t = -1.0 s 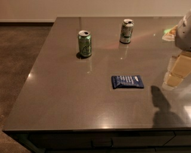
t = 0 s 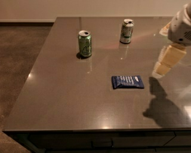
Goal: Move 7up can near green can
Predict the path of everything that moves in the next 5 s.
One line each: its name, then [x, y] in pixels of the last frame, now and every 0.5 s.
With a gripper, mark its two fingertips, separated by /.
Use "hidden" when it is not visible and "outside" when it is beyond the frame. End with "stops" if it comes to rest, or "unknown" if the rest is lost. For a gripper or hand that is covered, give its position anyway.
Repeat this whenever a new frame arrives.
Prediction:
white and green 7up can: [127, 31] [127, 31] [127, 31] [127, 31] [127, 31] [127, 31] [127, 31] [126, 32] [126, 32] [123, 33] [119, 36]
robot gripper: [156, 76]/[160, 33] [147, 59]/[160, 26] [140, 46]/[161, 22] [134, 41]/[153, 21] [126, 38]/[146, 20] [121, 35]/[141, 20] [117, 32]/[136, 19] [118, 32]/[131, 22] [120, 31]/[126, 26] [118, 33]/[124, 27] [114, 37]/[121, 30]

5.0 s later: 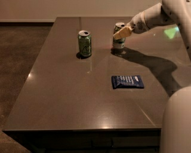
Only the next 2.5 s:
white and green 7up can: [119, 36] [113, 40] [108, 42] [104, 44] [100, 46] [100, 47]
robot gripper: [114, 37]/[121, 30] [109, 41]/[115, 33] [103, 44]/[110, 35] [99, 47]/[105, 37] [96, 48]/[102, 39] [95, 50]/[101, 40]

